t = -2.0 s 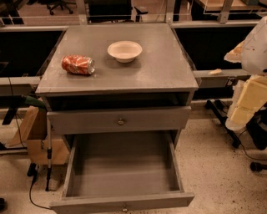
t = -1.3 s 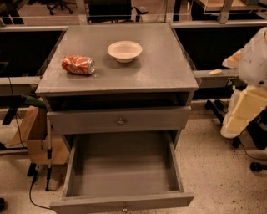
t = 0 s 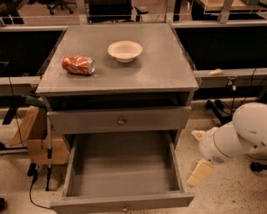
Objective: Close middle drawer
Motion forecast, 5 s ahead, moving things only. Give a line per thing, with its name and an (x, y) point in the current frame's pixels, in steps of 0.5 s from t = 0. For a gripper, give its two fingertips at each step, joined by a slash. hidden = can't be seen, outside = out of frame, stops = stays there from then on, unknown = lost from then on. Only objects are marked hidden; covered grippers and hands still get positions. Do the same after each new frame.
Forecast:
robot gripper: (192, 132)/(190, 185) (192, 147)/(189, 195) (191, 161)/(188, 205) (188, 175)/(185, 212) (180, 189)/(178, 212) (171, 203)/(171, 212) (165, 209)/(166, 212) (164, 207)/(166, 212) (161, 203)/(166, 212) (163, 199)/(170, 212) (160, 199)/(166, 212)

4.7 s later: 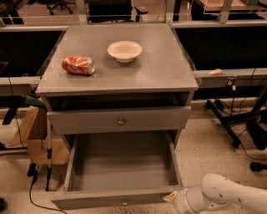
grey wooden drawer with knob: (123, 171) (123, 170) (123, 169) (123, 169) (123, 168) (123, 167) (123, 165) (123, 160) (123, 157) stops
robot gripper: (164, 198)/(171, 212) (158, 199)/(163, 210) (153, 200)/(156, 207) (149, 201)/(150, 204) (148, 199)/(149, 202) (146, 197)/(147, 200) (145, 192)/(145, 202) (146, 183)/(146, 210) (148, 179)/(149, 212) (147, 179)/(149, 212) (146, 179)/(148, 206)

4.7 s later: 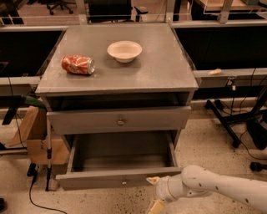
grey wooden drawer with knob: (123, 157) (123, 156) (123, 155) (123, 154) (123, 152) (122, 150) (122, 149) stops
robot gripper: (147, 179)/(149, 212) (146, 179)/(147, 202) (145, 179)/(146, 190) (144, 178)/(145, 181) (144, 175)/(145, 178) (145, 171)/(143, 180) (146, 166)/(141, 183) (145, 169)/(141, 184) (144, 167)/(140, 178) (144, 165)/(139, 174) (143, 164)/(139, 171)

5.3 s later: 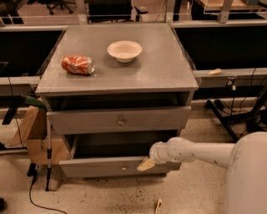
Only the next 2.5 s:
robot gripper: (143, 163)/(138, 169) (143, 163)/(139, 167) (143, 162)/(140, 166) (143, 162)/(140, 165) (144, 163)/(141, 165) (147, 175)/(144, 178)

